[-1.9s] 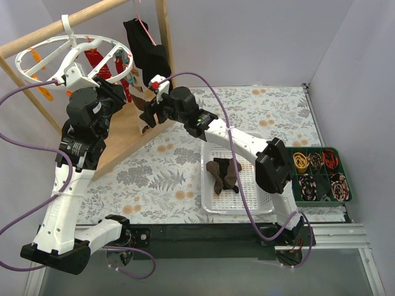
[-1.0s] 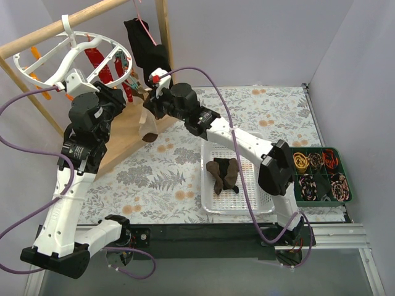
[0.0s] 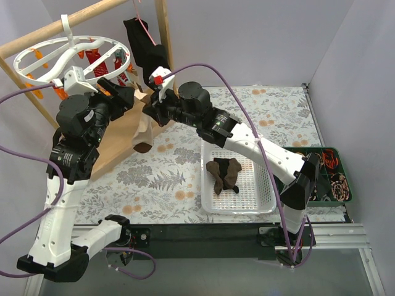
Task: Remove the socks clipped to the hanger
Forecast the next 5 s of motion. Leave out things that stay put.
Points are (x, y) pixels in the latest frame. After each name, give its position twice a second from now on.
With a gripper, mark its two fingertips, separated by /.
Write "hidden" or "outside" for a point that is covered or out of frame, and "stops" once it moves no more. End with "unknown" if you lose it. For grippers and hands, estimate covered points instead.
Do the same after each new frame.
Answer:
beige and brown striped sock: (143, 120) (146, 119) (149, 118) (151, 120) (150, 121) (152, 121) (165, 126) (186, 143) (203, 154) (219, 165) (234, 170)
beige and brown striped sock: (137, 96) (137, 96) (139, 97) (139, 96) (138, 97) (139, 99) (142, 100) (143, 100) (145, 102) (145, 106) (145, 105)
red Christmas sock: (123, 79) (124, 81) (123, 79) (125, 79) (126, 74) (130, 73) (129, 78) (131, 79) (135, 81) (142, 83) (140, 83)
red Christmas sock: (99, 68) (101, 68) (99, 65) (101, 63) (103, 60) (104, 59) (105, 62) (108, 64) (116, 70) (121, 73) (120, 73)
robot's left gripper: (119, 95)/(132, 87) (119, 76)/(129, 65) (121, 86)/(131, 75) (119, 88)/(129, 76) (120, 86)/(128, 77) (121, 83)/(125, 79) (125, 83)/(128, 79) (125, 82)/(129, 79) (127, 82)/(131, 80) (125, 86)/(129, 84) (125, 86)/(129, 84)
robot's right gripper: (144, 109)/(144, 109) (145, 109)/(145, 109) (147, 109)/(147, 109) (148, 111)/(148, 111) (148, 112)/(148, 112) (148, 114)/(148, 114) (164, 123)/(164, 123) (181, 128)/(181, 128) (218, 145)/(218, 145) (232, 154)/(232, 154) (227, 159)/(241, 150)

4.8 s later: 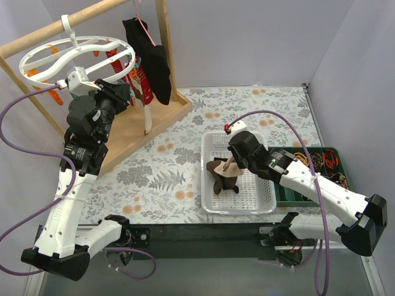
beige and brown striped sock: (231, 168) (238, 173) stops
beige and brown striped sock: (143, 104) (147, 107) (144, 104) (145, 105) (145, 104) (147, 102) (149, 108) (147, 118) stops
red Christmas sock: (143, 83) (136, 84) (143, 83) (141, 83) (138, 81) (134, 77) (130, 79) (138, 84) (139, 83) (138, 83) (134, 83)
red Christmas sock: (120, 72) (120, 73) (121, 73) (121, 73) (117, 71) (112, 68) (113, 68) (120, 78) (123, 76) stops
white round clip hanger: (77, 62) (77, 62) (77, 62) (78, 62) (77, 61) (76, 60) (72, 60) (71, 60) stops
robot's left gripper: (125, 86)/(129, 84) (125, 86)/(129, 84) (126, 86)/(130, 84) (127, 86)/(131, 84) (127, 88)/(130, 86) (123, 96)/(132, 90) (129, 101)/(140, 96) (139, 127)/(151, 125) (133, 111)/(143, 106) (126, 79)/(135, 69) (121, 84)/(131, 72)
robot's right gripper: (239, 156)/(241, 154) (190, 134)/(206, 121) (147, 121)/(161, 108) (136, 108)/(144, 101) (143, 101)/(143, 101) (147, 90)/(147, 90) (145, 106)/(145, 106) (143, 120)/(143, 120) (143, 123)/(143, 123) (142, 120)/(142, 120) (143, 118)/(143, 118)

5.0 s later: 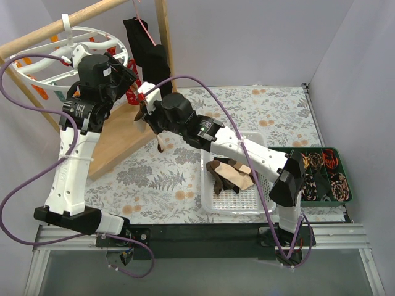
beige and brown striped sock: (147, 120) (147, 119) (147, 118) (147, 118) (148, 121) (150, 131) (190, 141) (228, 158) (220, 159) stops
red Christmas sock: (134, 83) (135, 84) (135, 83) (136, 83) (133, 83) (131, 85) (139, 81) (141, 82) stops
red Christmas sock: (123, 74) (123, 72) (123, 70) (123, 70) (121, 68) (117, 64) (124, 66) (129, 68) stops
white round clip hanger: (70, 58) (69, 56) (68, 54) (67, 53) (66, 51) (65, 52) (71, 55) (78, 57) (80, 58) stops
robot's left gripper: (121, 84)/(131, 72) (119, 84)/(130, 71) (119, 86)/(130, 76) (116, 85)/(126, 76) (114, 83)/(122, 78) (117, 80)/(120, 77) (121, 81)/(125, 79) (124, 80)/(128, 78) (127, 80)/(130, 78) stops
robot's right gripper: (143, 118)/(143, 118) (143, 119)/(143, 119) (144, 118)/(144, 118) (144, 118)/(144, 118) (144, 117)/(144, 117) (144, 120)/(144, 120) (184, 128)/(184, 128) (223, 150)/(227, 147) (193, 134)/(207, 123) (152, 118)/(165, 105) (139, 102)/(153, 89)

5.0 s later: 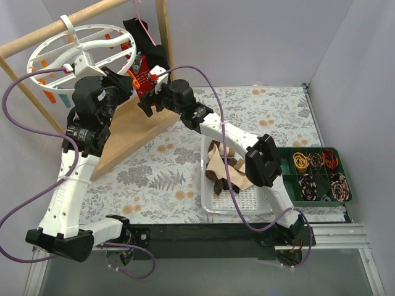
red Christmas sock: (143, 80) (143, 80) (138, 86) (145, 89) (147, 93) (142, 110) (142, 115) stops
red Christmas sock: (132, 67) (132, 67) (130, 69) (131, 73) (131, 76) (136, 85) (137, 89) (137, 90) (137, 90) (137, 87) (141, 83)
white round clip hanger: (81, 59) (82, 59) (82, 59) (79, 59) (75, 58) (73, 58) (73, 58) (73, 57) (74, 56) (75, 53) (76, 53)
robot's left gripper: (128, 80)/(132, 77) (129, 80)/(132, 78) (129, 80)/(132, 78) (129, 83)/(136, 78) (128, 82)/(140, 77) (132, 78)/(142, 69) (127, 81)/(137, 71) (127, 89)/(137, 78) (121, 85)/(131, 74) (121, 81)/(130, 73) (124, 78)/(127, 75)
robot's right gripper: (139, 103)/(152, 89) (141, 100)/(154, 87) (140, 93)/(142, 90) (146, 93)/(146, 93) (147, 89)/(147, 89) (140, 109)/(140, 109) (144, 117)/(144, 117) (144, 118)/(144, 118) (145, 118)/(145, 118) (146, 117)/(146, 117) (148, 117)/(148, 117)

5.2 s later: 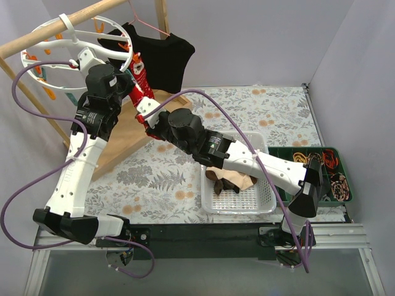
red Christmas sock: (144, 113) (146, 111) (148, 114) (149, 116) (148, 114) (151, 120) (164, 130) (200, 138) (230, 163) (233, 176) (233, 176)
red Christmas sock: (143, 81) (141, 82) (142, 85) (139, 89) (140, 88) (138, 89) (142, 86) (143, 90) (143, 87) stops
white round clip hanger: (77, 53) (81, 54) (80, 54) (77, 54) (76, 52) (77, 49) (80, 48) (86, 52) (86, 55) stops
robot's left gripper: (124, 78)/(127, 75) (125, 77)/(128, 74) (124, 77)/(132, 71) (122, 80)/(136, 68) (119, 87)/(133, 73) (124, 82)/(130, 77) (124, 81)/(129, 77) (126, 81)/(131, 78) (128, 78)/(132, 76) stops
robot's right gripper: (150, 117)/(150, 117) (154, 119)/(154, 119) (155, 116)/(155, 116) (154, 116)/(154, 116) (153, 114)/(153, 114) (153, 114)/(153, 114) (161, 117)/(161, 117) (206, 124)/(206, 124) (232, 150)/(232, 150) (216, 147)/(232, 138) (163, 106)/(178, 92)

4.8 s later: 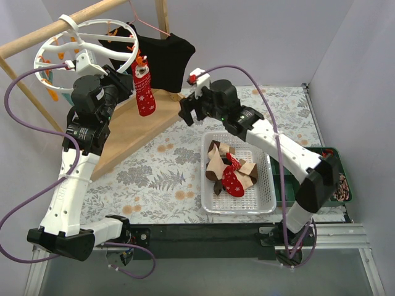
red Christmas sock: (144, 87) (144, 87) (144, 87) (141, 88) (144, 89) (151, 88) (143, 106) stops
white round clip hanger: (86, 55) (87, 56) (88, 56) (88, 56) (87, 57) (84, 57) (82, 57) (81, 57) (82, 55) (81, 48) (77, 46)
robot's left gripper: (128, 78)/(132, 76) (129, 78)/(133, 76) (129, 78)/(133, 76) (128, 78)/(132, 76) (128, 80)/(134, 77) (129, 88)/(141, 82) (126, 91)/(136, 81) (120, 91)/(130, 80) (123, 87)/(134, 76) (127, 81)/(137, 72) (123, 77)/(133, 69)
robot's right gripper: (179, 113)/(194, 100) (148, 104)/(160, 88) (142, 108)/(152, 94) (139, 101)/(143, 96) (147, 100)/(147, 100) (153, 90)/(153, 90) (145, 111)/(145, 111) (143, 113)/(143, 113) (141, 119)/(141, 119) (143, 117)/(143, 117) (145, 115)/(145, 115)

